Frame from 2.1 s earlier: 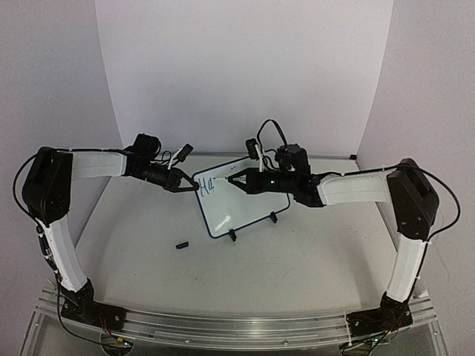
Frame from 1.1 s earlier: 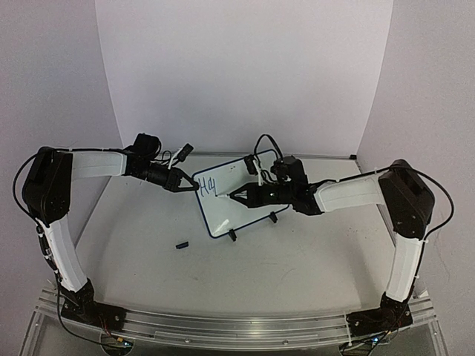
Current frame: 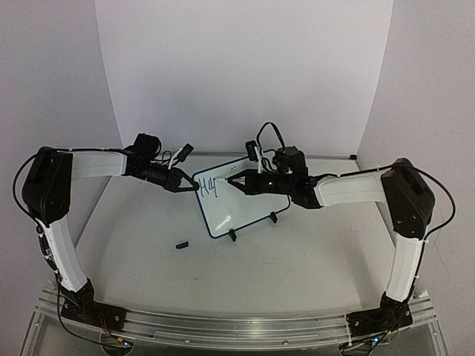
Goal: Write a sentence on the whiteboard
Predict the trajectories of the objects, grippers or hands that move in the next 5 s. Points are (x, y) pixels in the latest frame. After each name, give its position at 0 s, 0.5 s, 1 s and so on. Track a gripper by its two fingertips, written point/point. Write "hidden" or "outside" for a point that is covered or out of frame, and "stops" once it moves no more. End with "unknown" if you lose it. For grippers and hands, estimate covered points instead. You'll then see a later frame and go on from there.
white marker pen: (229, 180) (230, 180) (233, 182) (233, 180) (233, 176) (234, 178) (235, 183) (237, 192) (236, 177) stops
right gripper: (228, 178)/(228, 182) (229, 178)/(229, 182) (231, 181)/(231, 184) (231, 178)/(231, 181) (231, 174)/(231, 178) (232, 176)/(232, 180) (233, 181)/(233, 184) (235, 190)/(235, 194) (234, 175)/(234, 179) stops

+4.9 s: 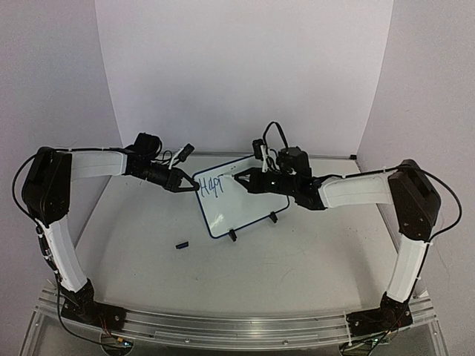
white marker pen: (236, 177) (237, 178) (237, 182) (235, 185) (242, 175) (244, 174) (244, 176) (244, 182) (244, 181) (242, 170) (243, 173)
right gripper: (234, 175)/(234, 179) (236, 176)/(235, 179) (235, 180)/(234, 184) (233, 183)/(233, 187) (240, 173)/(240, 177) (242, 172)/(242, 176) (241, 175)/(241, 178) (242, 180)/(242, 184) (242, 179)/(242, 183) (240, 168)/(240, 172) (240, 171)/(240, 175)

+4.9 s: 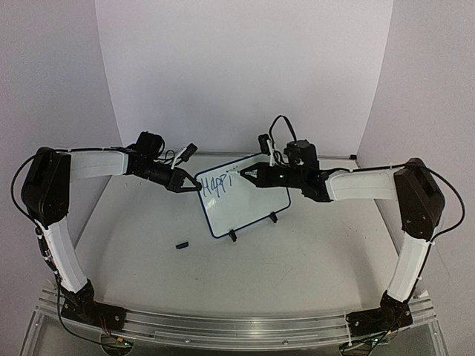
white marker pen: (242, 173) (245, 175) (247, 176) (247, 179) (246, 176) (247, 174) (249, 176) (251, 182) (253, 176) stops
right gripper: (240, 171)/(240, 174) (243, 173)/(243, 177) (244, 174)/(244, 178) (245, 176)/(244, 180) (244, 174)/(244, 177) (244, 171)/(244, 175) (247, 174)/(246, 177) (250, 179)/(249, 183) (251, 174)/(250, 177) stops

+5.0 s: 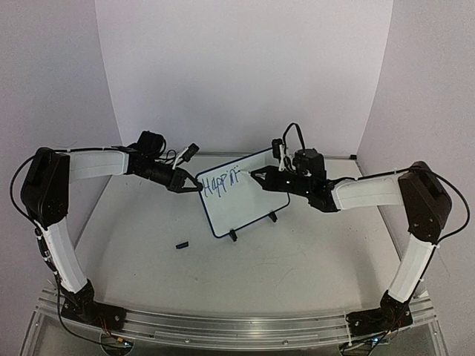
white marker pen: (252, 174) (252, 172) (251, 172) (253, 173) (255, 175) (257, 172) (257, 170) (257, 175) (260, 179) (260, 182) (260, 173)
right gripper: (251, 172)/(250, 176) (250, 170)/(249, 173) (249, 170)/(249, 173) (250, 171)/(250, 175) (253, 173)/(252, 177) (255, 170)/(254, 174) (255, 168)/(254, 172) (255, 173)/(254, 177) (257, 176)/(257, 180) (258, 180)/(257, 183) (258, 170)/(257, 174)

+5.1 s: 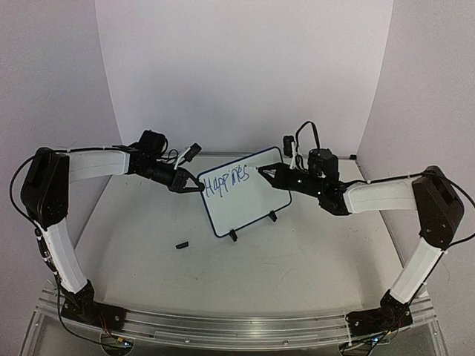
white marker pen: (260, 171) (264, 166) (263, 167) (262, 171) (263, 176) (266, 178) (265, 181) (267, 175) (280, 163) stops
right gripper: (258, 168)/(258, 171) (262, 164)/(261, 168) (261, 165)/(260, 169) (260, 168)/(259, 172) (261, 173)/(261, 177) (264, 176)/(263, 180) (263, 178)/(262, 182) (265, 173)/(264, 176) (278, 161)/(277, 165) stops

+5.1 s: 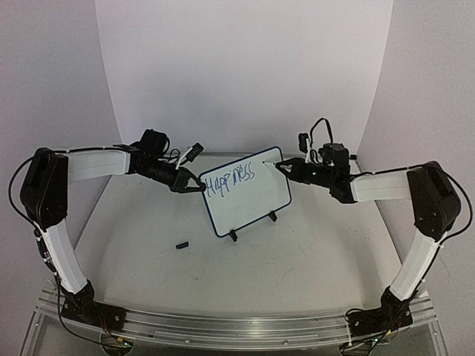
white marker pen: (278, 165) (278, 169) (281, 171) (279, 164) (280, 160) (284, 155) (283, 160) (284, 170) (283, 168) (283, 163) (285, 162)
right gripper: (275, 163)/(275, 167) (276, 166)/(275, 170) (278, 169)/(278, 173) (277, 162)/(276, 166) (278, 158)/(277, 162) (282, 152)/(281, 156) (281, 158)/(280, 162) (282, 168)/(281, 172) (281, 165)/(280, 169) (281, 160)/(280, 164) (284, 159)/(282, 162)

